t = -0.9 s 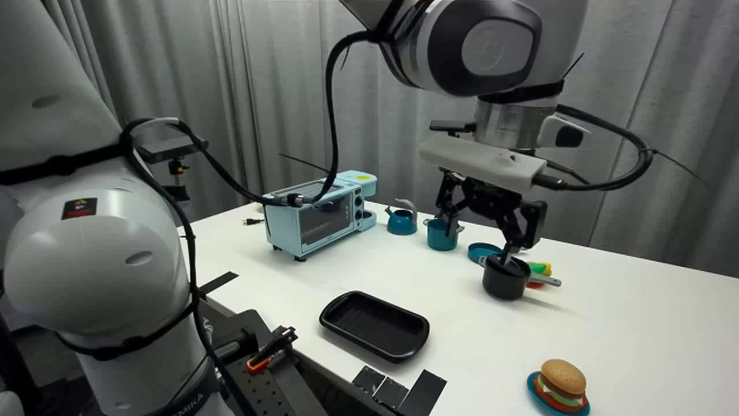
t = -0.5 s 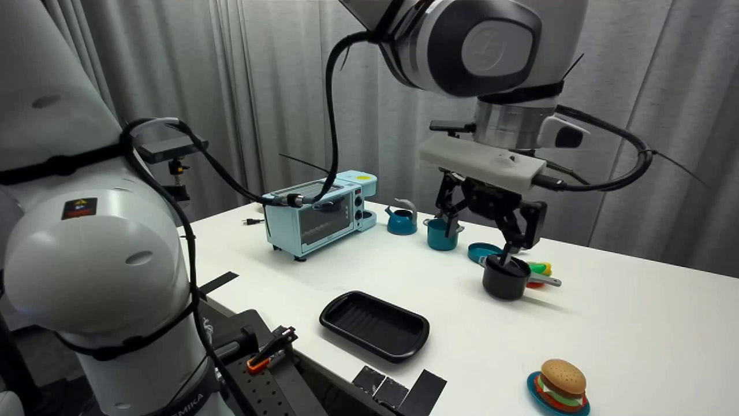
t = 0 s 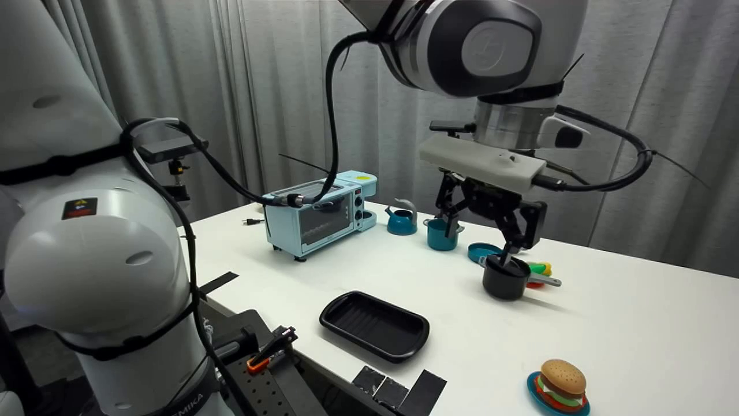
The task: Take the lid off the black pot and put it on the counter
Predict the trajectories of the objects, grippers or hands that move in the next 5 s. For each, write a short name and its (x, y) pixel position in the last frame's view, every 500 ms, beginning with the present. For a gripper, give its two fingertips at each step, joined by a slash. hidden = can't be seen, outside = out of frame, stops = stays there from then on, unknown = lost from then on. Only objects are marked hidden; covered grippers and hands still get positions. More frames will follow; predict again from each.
gripper: (502, 263)/(452, 239) (503, 262)/(453, 239) (523, 254)/(474, 236) (525, 251)/(484, 236) (521, 254)/(486, 239) (530, 252)/(495, 237) (529, 253)/(495, 238) (526, 251)/(497, 235) (514, 262)/(491, 245) (513, 269)/(492, 252) (512, 266)/(499, 254)

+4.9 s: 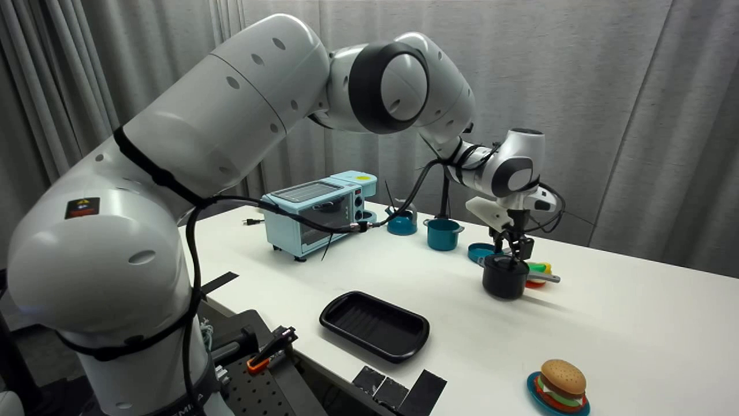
round glass pot lid: (506, 263) (505, 262) (503, 248) (493, 231) (461, 239) (447, 268) (451, 285) (455, 299) stops
gripper: (513, 266)/(498, 254) (508, 264)/(505, 261) (512, 258)/(508, 255) (496, 231)/(493, 228) (464, 239)/(460, 236) (449, 269)/(445, 265) (459, 291)/(454, 288) (468, 299)/(455, 289) (479, 300)/(453, 281) (489, 275)/(462, 258) (500, 246)/(472, 231)

